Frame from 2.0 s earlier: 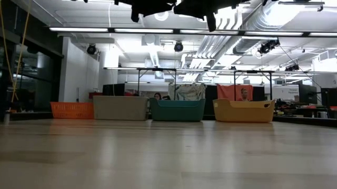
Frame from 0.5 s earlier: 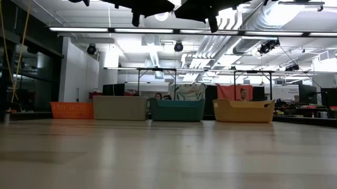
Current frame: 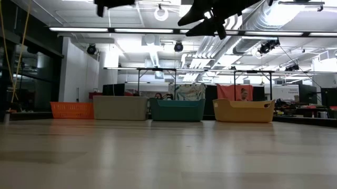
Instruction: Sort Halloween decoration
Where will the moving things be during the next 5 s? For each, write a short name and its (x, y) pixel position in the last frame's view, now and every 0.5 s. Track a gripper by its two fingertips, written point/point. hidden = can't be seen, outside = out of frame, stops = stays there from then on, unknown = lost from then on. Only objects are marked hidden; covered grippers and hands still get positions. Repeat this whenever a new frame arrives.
robot's left gripper: (137, 3)/(137, 3) outside outside (117, 23)/(117, 23) (91, 86)/(91, 86) (84, 100)/(84, 100) (80, 101)/(85, 102) (102, 62)/(109, 60) outside outside outside
robot's right gripper: (179, 25)/(186, 34) (173, 1)/(176, 16) outside/(174, 3) outside/(174, 3) outside/(174, 6) outside/(174, 6) outside/(175, 9) outside/(175, 10) outside outside outside

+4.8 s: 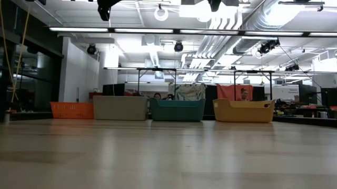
robot's left gripper: outside (62, 24)/(60, 3) outside outside outside outside outside outside outside outside outside

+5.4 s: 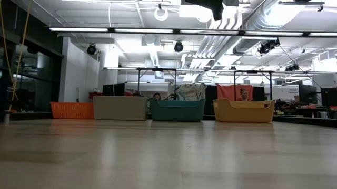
robot's left gripper: outside (34, 15)/(34, 15) outside outside outside (160, 6)/(160, 6) (125, 92)/(125, 92) (113, 104)/(114, 104) (123, 80)/(129, 77) (134, 10)/outside (129, 4)/outside
robot's right gripper: outside outside/(185, 0) outside outside outside outside/(184, 1) (187, 19)/(187, 20) (187, 19)/(187, 19) (187, 20)/(187, 20) (188, 22)/(188, 22) (183, 2)/(183, 3)

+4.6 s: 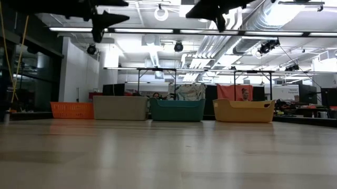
robot's left gripper: (130, 15)/(129, 4) (129, 4)/outside (129, 6)/outside (129, 6)/outside (129, 7)/outside (26, 14)/outside outside outside outside outside outside
robot's right gripper: (187, 18)/(187, 18) (182, 1)/(182, 1) (183, 5)/(183, 7) (190, 11)/(193, 23) (191, 12)/(193, 23) (192, 15)/(194, 26) (193, 22)/(196, 32) (197, 29)/(199, 37) stops

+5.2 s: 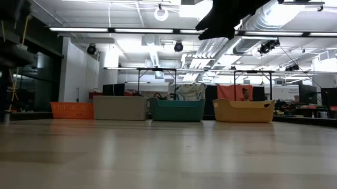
robot's left gripper: outside (97, 40)/(92, 36) outside outside (166, 36)/(168, 33) (166, 95)/(169, 94) (163, 103)/(167, 102) (165, 79)/(170, 75) (156, 18)/(157, 14) outside outside
robot's right gripper: (197, 30)/(199, 39) (196, 30)/(199, 39) outside/(187, 10) outside/(186, 6) outside/(187, 6) outside/(187, 6) outside/(187, 7) outside/(187, 7) outside/(187, 7) outside/(188, 4) outside

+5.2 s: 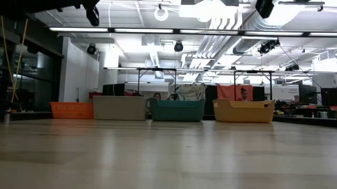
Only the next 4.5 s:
robot's left gripper: outside outside (95, 19)/(95, 19) (96, 37)/(96, 37) (96, 40)/(96, 40) (92, 26)/(92, 26) (83, 8)/(83, 8) (86, 40)/(86, 40) (83, 41)/(83, 41) (83, 41)/(83, 41)
robot's right gripper: outside outside outside (243, 12)/(243, 12) (257, 23)/(257, 23) (263, 38)/(263, 38) (264, 56)/(264, 56) (265, 71)/(265, 71) (265, 64)/(265, 64) (267, 39)/(267, 39)

